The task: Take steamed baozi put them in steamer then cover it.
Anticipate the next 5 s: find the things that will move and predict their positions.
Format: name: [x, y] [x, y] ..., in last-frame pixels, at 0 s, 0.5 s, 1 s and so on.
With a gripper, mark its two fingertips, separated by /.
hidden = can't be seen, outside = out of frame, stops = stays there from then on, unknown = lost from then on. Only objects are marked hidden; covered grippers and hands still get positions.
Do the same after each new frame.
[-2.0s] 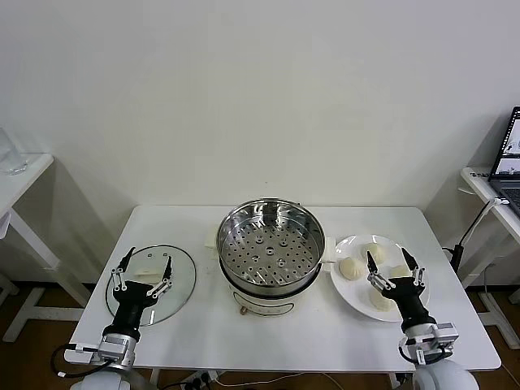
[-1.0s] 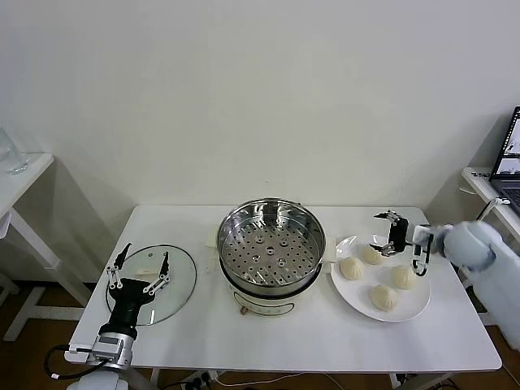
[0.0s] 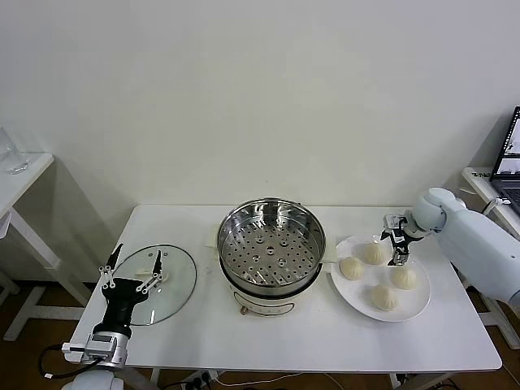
white baozi: [374, 253] [373, 253] [373, 253] [375, 245] [362, 220] [329, 204] [303, 215] [277, 226] [273, 228] stops
robot's left gripper: [119, 244]/[159, 250] [116, 245]/[156, 251] [115, 246]/[155, 252] [115, 245]/[155, 251] [113, 243]/[155, 249] [109, 243]/[151, 250] [101, 244]/[143, 250] [95, 245]/[137, 250] [95, 246]/[137, 251] [99, 244]/[141, 250] [105, 244]/[147, 251]
robot's right gripper: [384, 239]/[390, 265] [378, 240]/[383, 266] [377, 241]/[381, 264] [379, 234]/[384, 257] [354, 198]/[371, 221] [296, 194]/[324, 205] [267, 215]/[294, 217] [263, 225]/[288, 226] [264, 220]/[293, 224] [313, 198]/[337, 221] [355, 230]/[367, 258]

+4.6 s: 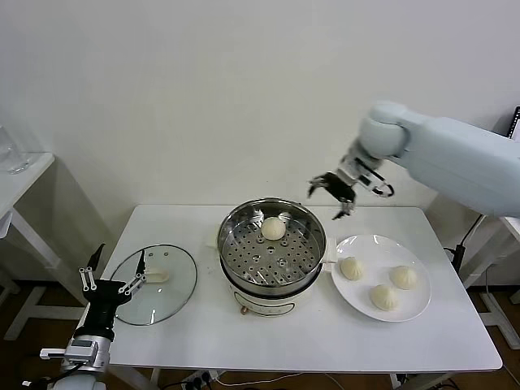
white baozi: [351, 268] [351, 268] [351, 268] [351, 268] [351, 268] [350, 254] [350, 239] [325, 229] [269, 234] [243, 243] [244, 245]
robot's left gripper: [100, 244]/[143, 250] [104, 245]/[147, 251] [105, 246]/[147, 252] [106, 247]/[147, 253] [106, 249]/[148, 255] [108, 247]/[149, 253] [111, 244]/[152, 251] [102, 241]/[145, 247] [91, 242]/[135, 247] [86, 243]/[130, 248] [86, 244]/[130, 248]
robot's right gripper: [327, 203]/[348, 228] [358, 235]/[369, 263] [359, 250]/[366, 277] [354, 255]/[359, 281] [353, 257]/[358, 279] [358, 255]/[362, 276] [368, 232]/[374, 256] [321, 217]/[327, 243] [265, 226]/[271, 251] [246, 232]/[249, 254] [246, 229]/[249, 256]

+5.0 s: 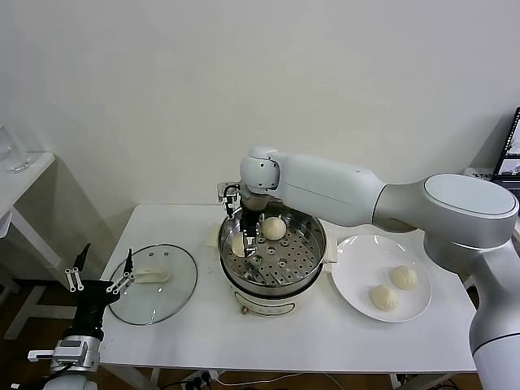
white baozi: [383, 297] [383, 297] [383, 297] [383, 297] [383, 297] [383, 296] [382, 281] [363, 255] [323, 242] [282, 230] [273, 259]
robot's left gripper: [86, 244]/[130, 248] [89, 243]/[133, 248] [90, 242]/[134, 247] [88, 243]/[132, 248] [92, 244]/[135, 249] [93, 245]/[136, 250] [94, 244]/[137, 249] [96, 243]/[139, 248] [99, 243]/[141, 249] stops
robot's right gripper: [246, 229]/[249, 256] [288, 208]/[295, 236] [373, 237]/[386, 267] [391, 272]/[406, 301] [383, 281]/[396, 310] [381, 284]/[392, 310] [383, 279]/[392, 302] [365, 216]/[378, 239] [302, 193]/[327, 207] [270, 230]/[298, 234] [261, 259]/[289, 259]

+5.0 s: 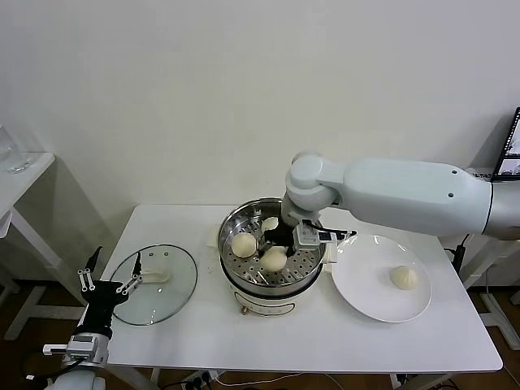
white baozi: [273, 259] [271, 271] stops
white baozi: [404, 277] [404, 277] [404, 277] [404, 277] [404, 277] [404, 277] [404, 277] [404, 277] [403, 274] [393, 246] [346, 233]
robot's left gripper: [98, 247]/[139, 252] [94, 248]/[136, 253] [96, 247]/[137, 252] [98, 246]/[140, 251] [104, 245]/[145, 251] [105, 245]/[146, 252] [106, 247]/[147, 253] [106, 248]/[146, 255] [108, 247]/[148, 254] [110, 244]/[151, 251] [103, 240]/[145, 246]
robot's right gripper: [261, 259]/[289, 259] [259, 271]/[286, 271] [263, 267]/[296, 269] [304, 221]/[335, 238] [385, 235]/[405, 263] [409, 254]/[421, 282] [405, 261]/[414, 289] [403, 264]/[411, 291] [404, 264]/[410, 285] [391, 237]/[396, 260] [345, 223]/[352, 249]

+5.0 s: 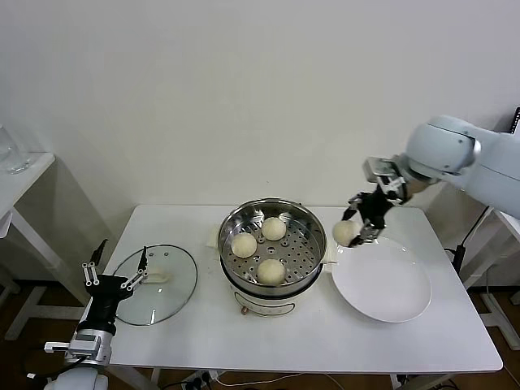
white baozi: [346, 233] [310, 236] [299, 244] [297, 249] stops
robot's left gripper: [103, 240]/[145, 246] [96, 241]/[138, 247] [93, 243]/[135, 248] [91, 243]/[133, 249] [92, 244]/[134, 249] [91, 241]/[133, 247] [75, 236]/[119, 240] [80, 234]/[124, 240] [90, 241]/[131, 249] [105, 260]/[131, 276] [134, 270]/[145, 288]
robot's right gripper: [345, 223]/[352, 249] [309, 226]/[317, 250] [295, 234]/[303, 256] [296, 239]/[303, 261] [297, 239]/[306, 265] [299, 216]/[305, 245] [308, 177]/[301, 208] [349, 155]/[319, 176] [383, 227]/[349, 232] [392, 246]/[357, 245] [394, 253]/[360, 252]

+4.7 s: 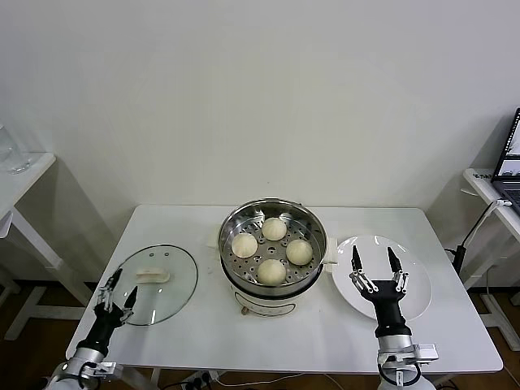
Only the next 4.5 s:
glass lid with white handle: [152, 284] [152, 284] [152, 284] [151, 285] [150, 285] [132, 272] [121, 247] [188, 238] [240, 235] [267, 234]
robot's left gripper: [118, 267]/[136, 285] [139, 267]/[148, 286] [146, 254]/[153, 273] [148, 248]/[154, 264] [153, 257]/[154, 261] [135, 244]/[136, 247] [115, 214]/[117, 217] [181, 200]/[183, 204] [241, 197]/[242, 201] [268, 197]/[268, 201]
robot's right gripper: [392, 250]/[357, 248] [396, 255]/[361, 253] [399, 257]/[364, 255] [402, 258]/[367, 256] [403, 258]/[368, 256] [402, 256]/[367, 254] [402, 253]/[366, 252] [411, 253]/[375, 251] [417, 256]/[380, 253] [419, 259]/[382, 256]

